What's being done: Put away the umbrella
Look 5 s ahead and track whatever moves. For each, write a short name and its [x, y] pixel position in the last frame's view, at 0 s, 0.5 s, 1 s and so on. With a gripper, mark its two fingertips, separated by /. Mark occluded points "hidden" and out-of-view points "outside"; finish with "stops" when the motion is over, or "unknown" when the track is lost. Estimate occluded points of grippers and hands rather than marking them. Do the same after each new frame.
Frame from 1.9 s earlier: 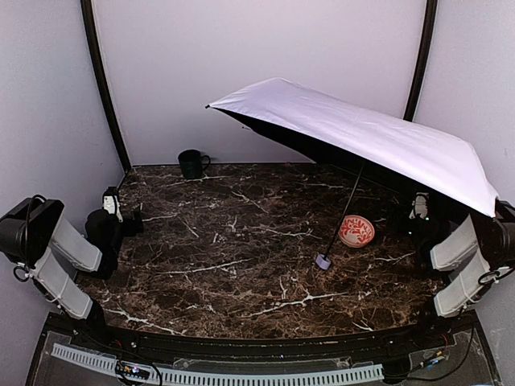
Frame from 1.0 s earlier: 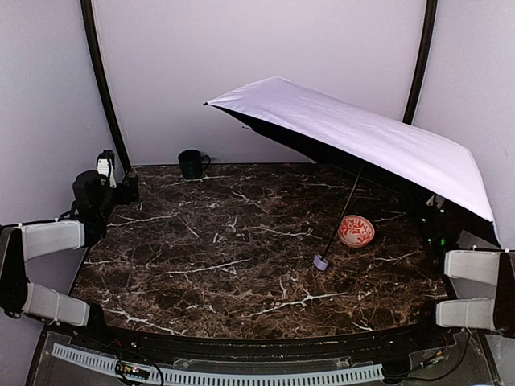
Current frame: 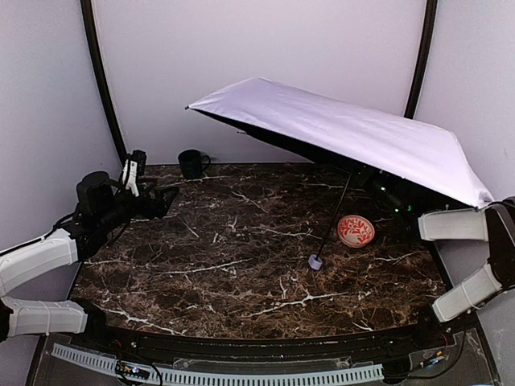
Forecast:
lavender folding umbrella: [348, 150] [338, 95] [286, 75] [230, 83] [219, 84] [223, 104] [223, 129] [218, 94] [224, 78] stops
robot's left gripper: [158, 181]/[178, 189] [166, 181]/[182, 188] [173, 162]/[178, 168] [166, 172]/[168, 183] [175, 180]/[179, 186] [196, 185]/[204, 190] [214, 187]/[222, 190] [212, 192]/[213, 192] [225, 197]/[224, 198] [224, 199]/[223, 199] [225, 203]/[223, 204]
robot's right gripper: [349, 160]/[350, 161] [323, 116]/[324, 117] [269, 66]/[269, 67] [191, 113]/[191, 114] [194, 108]/[195, 109] [207, 96]/[211, 96] [201, 113]/[205, 113] [185, 129]/[221, 119] [186, 134]/[198, 117] [198, 138]/[206, 123] [194, 137]/[196, 129]

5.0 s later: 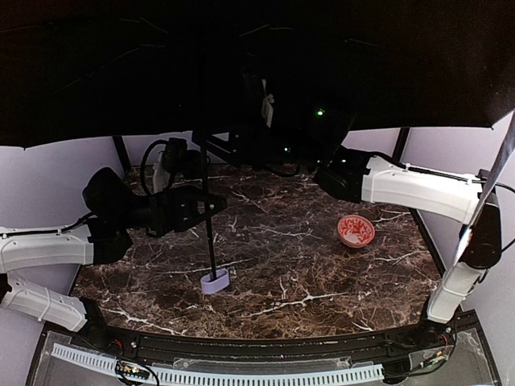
lavender folding umbrella: [225, 76] [231, 86] [236, 96] [241, 104] [232, 99] [214, 82] [209, 85] [208, 86] [206, 88] stops
robot's left gripper: [225, 203]/[223, 204] [219, 182]/[226, 189] [212, 195]/[231, 201] [227, 198]/[242, 205] [235, 208]/[236, 209] [234, 207]/[234, 208] [231, 220]/[231, 221] [229, 204]/[230, 207] [229, 215]/[230, 216] stops
robot's right gripper: [193, 137]/[195, 130] [202, 128]/[204, 128] [223, 129]/[226, 130] [227, 130]/[230, 130] [209, 144]/[242, 141] [204, 139]/[225, 130] [201, 133]/[204, 132] [205, 137]/[207, 137] [210, 104]/[221, 110] [220, 87]/[228, 93] [217, 82]/[224, 88]

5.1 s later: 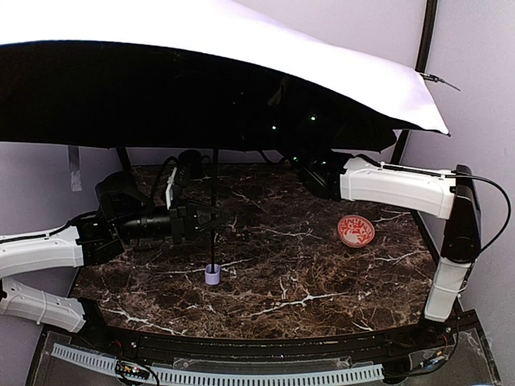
lavender folding umbrella: [205, 88] [201, 87] [201, 142] [196, 139] [189, 140] [190, 148] [197, 143] [203, 138] stops
robot's left gripper: [229, 215]/[229, 216] [225, 213]/[225, 214] [218, 214]/[219, 215] [212, 200]/[213, 200] [206, 199]/[207, 200] [201, 197]/[208, 201] [204, 202]/[206, 204] [210, 207]/[211, 208] stops
robot's right gripper: [217, 82]/[224, 87] [214, 91]/[216, 92] [211, 105]/[216, 105] [192, 166]/[204, 163] [188, 132]/[197, 132] [186, 131]/[189, 131] [171, 136]/[173, 136] [173, 113]/[188, 112] [180, 88]/[199, 90] [177, 102]/[192, 102] [183, 98]/[189, 98]

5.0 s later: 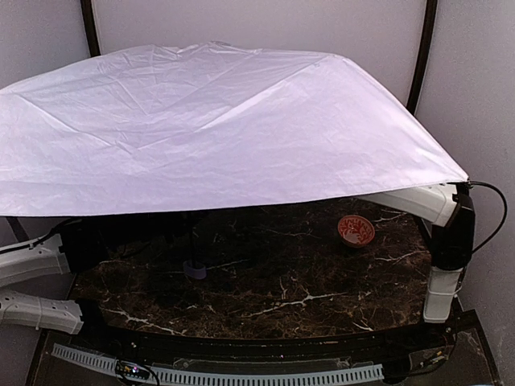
lavender folding umbrella: [205, 137] [201, 142] [204, 146] [204, 165] [199, 184] [209, 206] [257, 164] [274, 144] [270, 151] [318, 111] [302, 137]
robot's left gripper: [210, 207]/[211, 208] [205, 206]/[206, 207] [206, 207]/[207, 208] [205, 213]/[207, 214] [207, 218]/[208, 219] [212, 210]/[213, 211] [201, 216]/[210, 233] [141, 146]/[140, 165] [115, 106]/[104, 128] [166, 199]/[167, 224] [150, 80]/[169, 94]
robot's right gripper: [184, 98]/[188, 98] [184, 110]/[189, 110] [190, 124]/[194, 124] [194, 136]/[197, 136] [188, 145]/[194, 144] [180, 182]/[183, 181] [239, 139]/[242, 139] [268, 120]/[271, 120] [254, 156]/[256, 155] [304, 122]/[306, 122] [288, 126]/[290, 125]

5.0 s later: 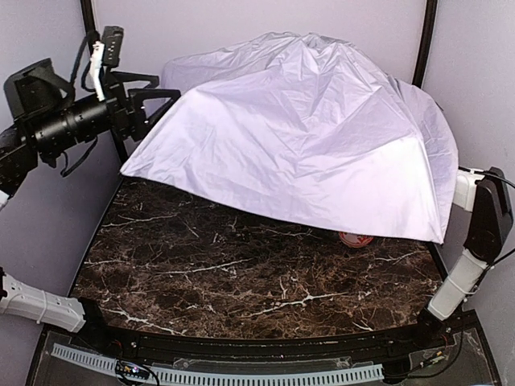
lavender folding umbrella: [302, 137] [264, 185] [235, 194] [211, 202] [203, 210] [190, 236] [187, 247] [205, 246] [229, 229] [234, 218] [229, 217]
robot's left gripper: [158, 80]/[178, 94] [183, 125]/[208, 142] [190, 152]/[203, 163] [188, 171]/[190, 174] [180, 175]/[181, 180] [194, 200]/[193, 205] [209, 210]/[208, 215] [210, 189]/[212, 217] [141, 140]/[152, 178] [178, 195]/[186, 225] [213, 193]/[217, 205]
robot's right gripper: [284, 129]/[285, 128] [221, 189]/[222, 187] [191, 220]/[193, 217] [211, 261]/[226, 230] [311, 216]/[320, 183] [233, 223]/[243, 186] [192, 231]/[195, 205] [225, 222]/[226, 216] [255, 205]/[257, 201] [255, 188]/[258, 186] [226, 203]/[231, 193]

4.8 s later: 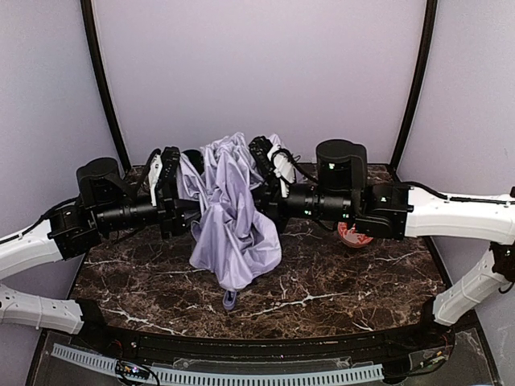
lavender folding umbrella: [232, 216] [225, 220] [228, 226] [235, 223] [234, 207] [234, 191] [227, 161] [219, 117] [237, 121] [237, 202] [227, 180]
robot's left gripper: [206, 191]/[213, 206] [216, 199]/[216, 211] [216, 202]/[216, 217] [188, 166]/[205, 201] [176, 164]/[190, 189] [212, 163]/[232, 184] [223, 141]/[227, 151] [213, 93]/[216, 101] [228, 108]/[231, 112] [224, 253]/[227, 257] [211, 141]/[214, 147]
robot's right gripper: [234, 198]/[236, 195] [218, 211]/[231, 184] [212, 218]/[216, 203] [252, 201]/[254, 198] [281, 173]/[283, 171] [252, 181]/[254, 179] [229, 164]/[230, 162] [222, 117]/[224, 114] [236, 122]/[238, 119] [239, 248]/[241, 246] [233, 139]/[235, 137]

